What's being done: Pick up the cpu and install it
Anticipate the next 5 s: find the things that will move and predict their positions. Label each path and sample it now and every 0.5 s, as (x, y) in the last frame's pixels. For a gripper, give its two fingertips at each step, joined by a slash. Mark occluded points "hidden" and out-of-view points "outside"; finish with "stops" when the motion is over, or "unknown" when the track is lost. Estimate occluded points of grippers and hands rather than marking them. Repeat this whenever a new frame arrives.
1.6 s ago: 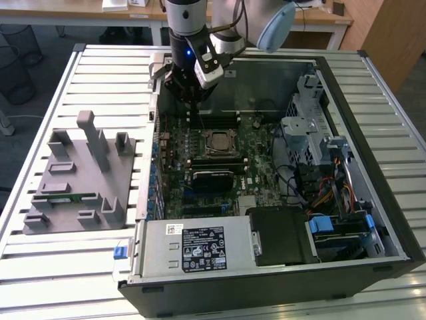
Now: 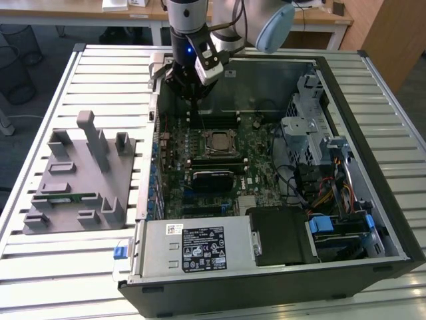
metal CPU socket lever: (202, 120) (204, 120) (207, 119) (212, 121) (217, 123) stops
black robot gripper: (194, 115)/(196, 115) (197, 114)/(200, 114) (201, 114)/(204, 114) (202, 114)/(205, 114) (203, 114)/(205, 114) (205, 115)/(208, 115) (207, 116)/(210, 116) (210, 117)/(212, 117) (212, 117)/(214, 117) stops

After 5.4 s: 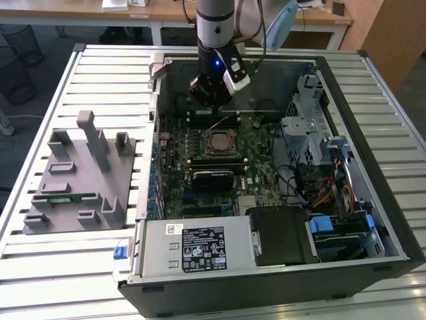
black robot gripper: (214, 119)/(217, 119) (215, 120)/(218, 120) (216, 121)/(219, 121) (217, 122)/(220, 122) (218, 123)/(221, 123) (220, 124)/(222, 124) (221, 125)/(224, 125) (222, 126)/(225, 126) (223, 127)/(226, 127) stops

